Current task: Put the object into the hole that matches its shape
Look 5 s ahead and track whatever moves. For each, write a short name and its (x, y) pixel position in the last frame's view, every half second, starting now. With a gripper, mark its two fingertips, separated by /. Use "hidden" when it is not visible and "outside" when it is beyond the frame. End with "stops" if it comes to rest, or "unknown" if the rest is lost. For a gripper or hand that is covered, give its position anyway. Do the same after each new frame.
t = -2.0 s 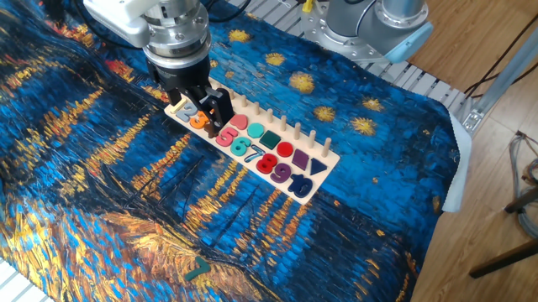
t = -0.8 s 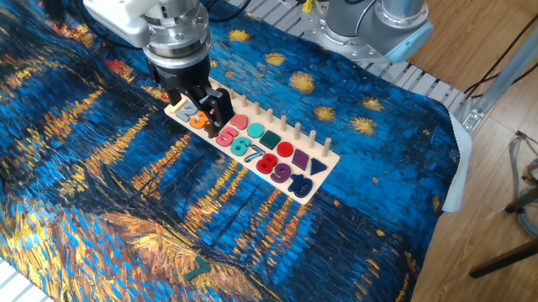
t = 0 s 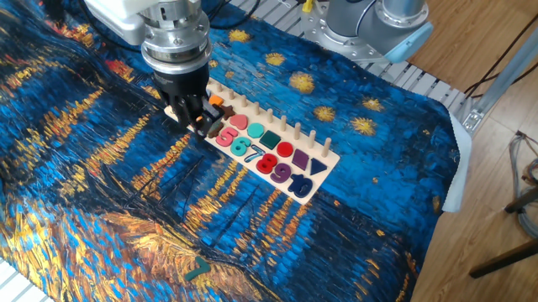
gripper: (194, 133)/(193, 132) (193, 138)/(192, 137) (194, 138)/(194, 138) (197, 139)/(197, 138) (201, 139)/(201, 139) (204, 144)/(203, 144) (214, 144)/(208, 140) (216, 174)/(205, 167) (217, 205)/(205, 198) (217, 212)/(201, 203) (213, 219)/(195, 209)

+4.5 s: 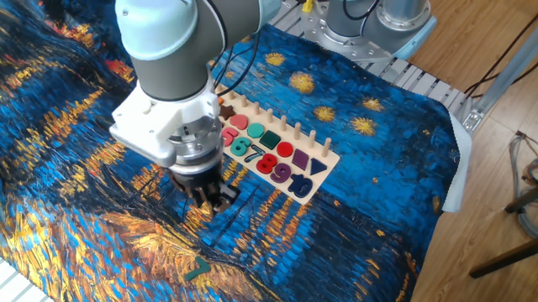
gripper: (217, 212)/(201, 203) (213, 220)/(195, 210) (204, 250)/(186, 239) (202, 275)/(185, 263) (201, 282)/(184, 270) (197, 284)/(181, 273) (198, 283)/(182, 272) (202, 278)/(186, 266) (199, 281)/(183, 270) (196, 283)/(183, 274) (192, 276)/(190, 275)

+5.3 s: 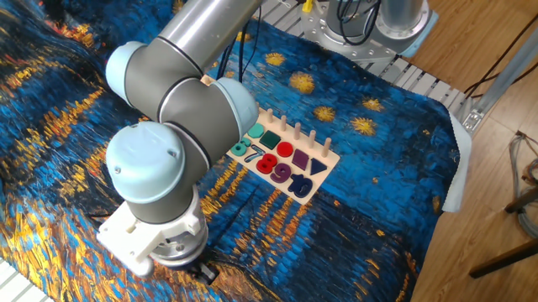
dark green number 7: hidden hidden hidden hidden hidden hidden (210, 185) (219, 164) (223, 154) (225, 151) (237, 144)
gripper: (193, 273)/(192, 273) (195, 255)/(194, 255) (198, 235)/(197, 235) (194, 242)/(193, 242) (200, 220)/(200, 219) (205, 199)/(204, 198) (206, 192)/(205, 192) (217, 165)/(216, 164) (221, 152)/(220, 152) (224, 152)/(223, 151) (235, 145)/(234, 145)

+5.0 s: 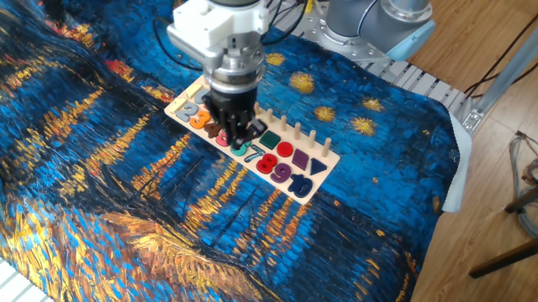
dark green number 7: (237, 144) (245, 137) (248, 135) (251, 134) (252, 134) (254, 133) (253, 134) (251, 135) (251, 140) (250, 143) (247, 149)
gripper: (236, 144)/(236, 143) (244, 137)/(243, 136) (246, 137)/(245, 137) (249, 135)/(249, 135) (252, 131)/(252, 131) (255, 132)/(254, 132) (251, 137)/(250, 137) (253, 133)/(253, 133) (251, 140)/(250, 140) (247, 149)/(246, 149) (243, 155)/(243, 154)

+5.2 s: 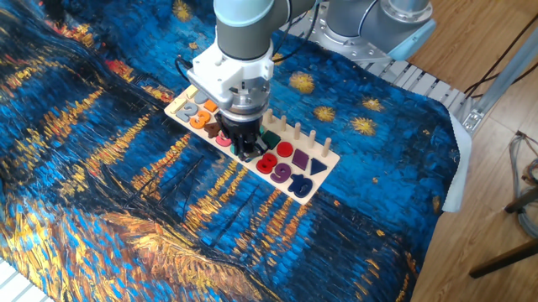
gripper: (243, 156)/(242, 156) (245, 159)/(244, 158) (246, 160)/(246, 159) (250, 159)/(250, 158) (251, 156)/(251, 156) (251, 156)/(251, 155) (251, 156)/(250, 155) (253, 158)/(249, 154) stops

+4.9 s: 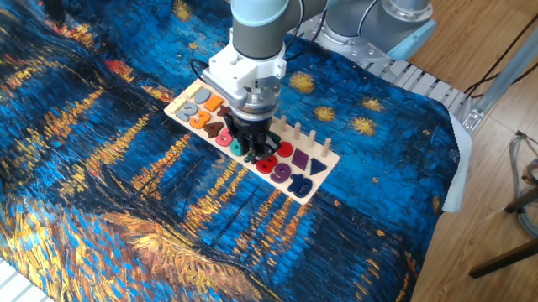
gripper: (256, 161)/(245, 152) (253, 158)/(244, 151) (253, 158)/(245, 152) (252, 157)/(248, 153) (257, 149)/(256, 148) (263, 144)/(262, 144) (267, 139)/(266, 139) (267, 139)/(267, 138) (266, 141)/(266, 140) stops

